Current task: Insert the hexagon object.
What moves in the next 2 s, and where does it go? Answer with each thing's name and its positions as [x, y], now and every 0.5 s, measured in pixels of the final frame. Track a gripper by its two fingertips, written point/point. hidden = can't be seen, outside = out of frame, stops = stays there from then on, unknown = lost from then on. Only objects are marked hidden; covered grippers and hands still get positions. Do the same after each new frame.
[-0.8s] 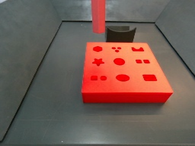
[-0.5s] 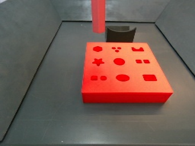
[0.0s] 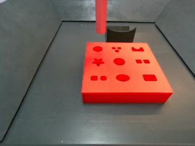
red hexagonal peg: [101, 13] [98, 20] [100, 24] [99, 27] [97, 30]
gripper: outside [104, 5]/[91, 6] [106, 12]/[93, 13] [103, 15]/[90, 15] [104, 23]/[92, 24]

